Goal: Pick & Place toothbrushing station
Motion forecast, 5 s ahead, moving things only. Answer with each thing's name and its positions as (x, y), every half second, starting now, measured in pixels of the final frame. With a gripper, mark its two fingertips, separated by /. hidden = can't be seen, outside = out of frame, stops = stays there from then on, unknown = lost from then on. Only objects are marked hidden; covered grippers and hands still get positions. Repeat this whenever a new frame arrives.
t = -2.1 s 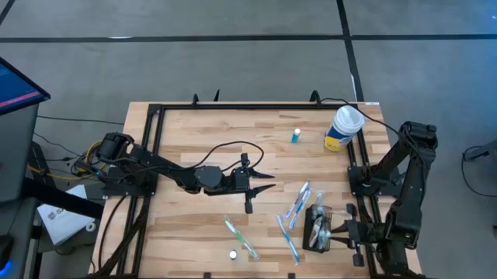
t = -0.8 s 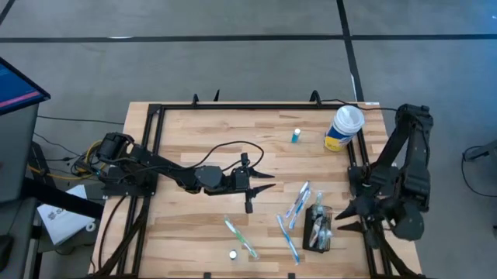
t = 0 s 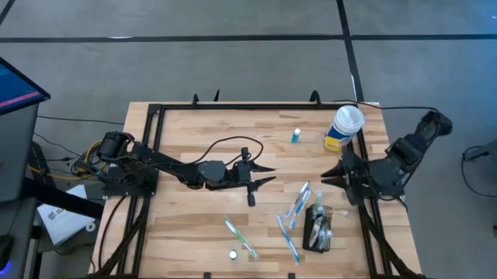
robot's right gripper: (321, 180)/(321, 176) (311, 158)/(311, 154) (306, 140)/(306, 137) (303, 134)/(303, 130) (302, 131)/(303, 129) (302, 134)/(302, 132) (303, 131)/(304, 129) (300, 130)/(301, 129) (297, 130)/(299, 125) stops

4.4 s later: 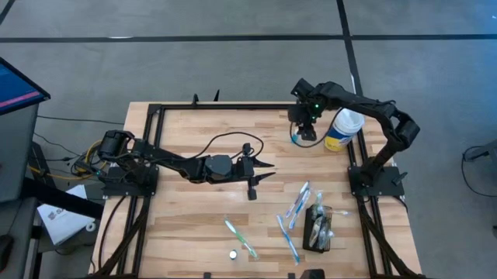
small teal toothpaste tube with white cap: (296, 136) (296, 136) (296, 136) (296, 136) (295, 136) (296, 137) (296, 138) (297, 140) (300, 144) (305, 157) (307, 172)
robot's right gripper: (297, 133)/(296, 126) (298, 132)/(297, 125) (299, 136)/(296, 128) (298, 140)/(296, 133) (296, 137)/(295, 133) (295, 138)/(294, 134) (296, 139)/(295, 135) (298, 140)/(297, 136) (301, 145)/(300, 141) (306, 158)/(305, 153) (309, 174)/(308, 169)

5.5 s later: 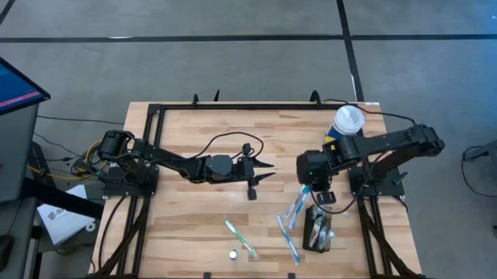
small teal toothpaste tube with white cap: (308, 188) (305, 199) (303, 205) (305, 209) (309, 213) (313, 216) (318, 218) (320, 217) hidden hidden hidden
robot's right gripper: (309, 188)/(308, 184) (306, 200)/(305, 195) (305, 205)/(304, 199) (308, 210)/(306, 205) (314, 214)/(313, 209) (313, 216)/(312, 211) (322, 219)/(321, 213) (325, 216)/(325, 211) (325, 218)/(324, 212) (323, 223)/(322, 218) (321, 224)/(320, 219)

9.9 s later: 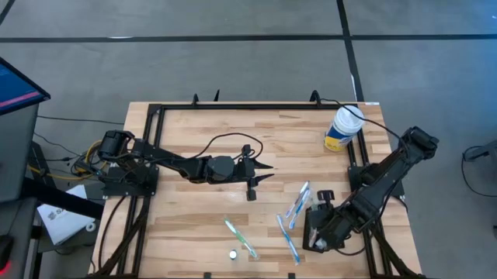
robot's right gripper: (317, 225)/(316, 217) (321, 221)/(320, 214) (322, 207)/(321, 199) (320, 191)/(319, 184) (313, 175)/(314, 169) (306, 168)/(306, 161) (295, 169)/(294, 163) (285, 173)/(284, 166) (286, 183)/(285, 178) (285, 187)/(284, 183) (286, 198)/(285, 195)

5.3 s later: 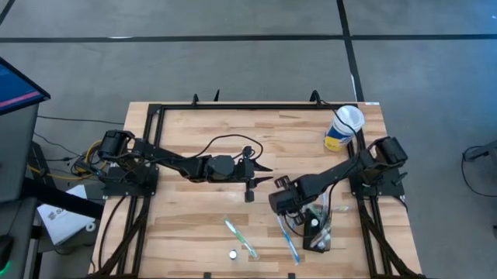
robot's right gripper: (286, 204)/(284, 201) (286, 210)/(285, 206) (288, 213)/(286, 209) (288, 216)/(285, 209) (289, 221)/(286, 215) (289, 216)/(286, 212) (288, 215)/(288, 215) (286, 216)/(286, 216) (283, 213)/(283, 213) (281, 210)/(281, 210) (279, 204)/(279, 204)

